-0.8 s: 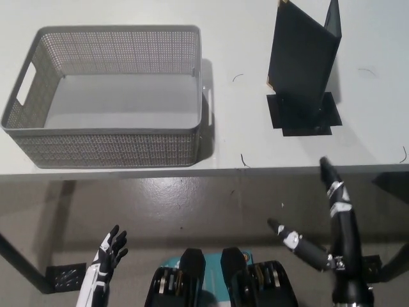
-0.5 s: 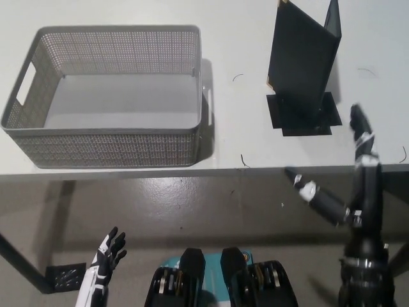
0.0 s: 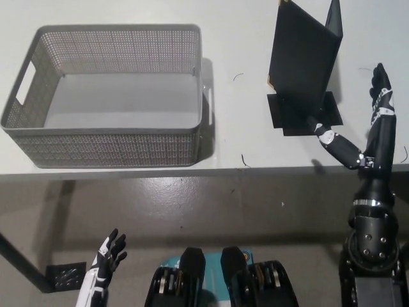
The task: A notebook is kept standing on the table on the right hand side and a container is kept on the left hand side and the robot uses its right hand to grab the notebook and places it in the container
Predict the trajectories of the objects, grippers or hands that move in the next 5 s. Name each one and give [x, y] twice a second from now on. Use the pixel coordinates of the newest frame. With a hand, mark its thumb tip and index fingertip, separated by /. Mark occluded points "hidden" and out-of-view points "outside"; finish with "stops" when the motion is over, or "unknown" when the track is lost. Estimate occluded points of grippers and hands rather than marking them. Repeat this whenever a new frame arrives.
black notebook: [305, 54] [305, 54] [306, 54] [321, 42] [333, 40] [338, 35] [294, 13] [172, 2] [166, 7] [161, 49] [137, 96]
left robot hand: [116, 229]/[125, 235] [118, 239]/[126, 244] [120, 243]/[127, 249] [121, 247]/[128, 253] [121, 250]/[128, 256] [121, 254]/[129, 260] [123, 256]/[131, 262] [131, 254]/[138, 260] [142, 230]/[149, 236] [153, 223]/[160, 230] [164, 219]/[170, 226]
right robot hand: [309, 118]/[380, 64] [293, 114]/[355, 70] [287, 96]/[339, 61] [313, 66]/[351, 56] [329, 51]/[356, 52] [335, 38]/[355, 43] [294, 14]/[315, 18] [185, 0]/[204, 0] [174, 0]/[194, 0] [165, 8]/[200, 0] [161, 9]/[206, 0]

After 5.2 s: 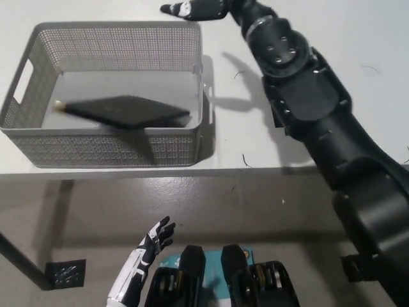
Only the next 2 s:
black notebook: [125, 114] [139, 107] stops
left robot hand: [168, 217]/[174, 224] [168, 219]/[174, 226] [167, 221]/[173, 227] [151, 217]/[158, 223] [137, 217]/[144, 223]
right robot hand: [161, 8]/[208, 0] [234, 36]/[281, 0] [286, 201]/[327, 136] [293, 288]/[327, 224] [284, 281]/[314, 217]

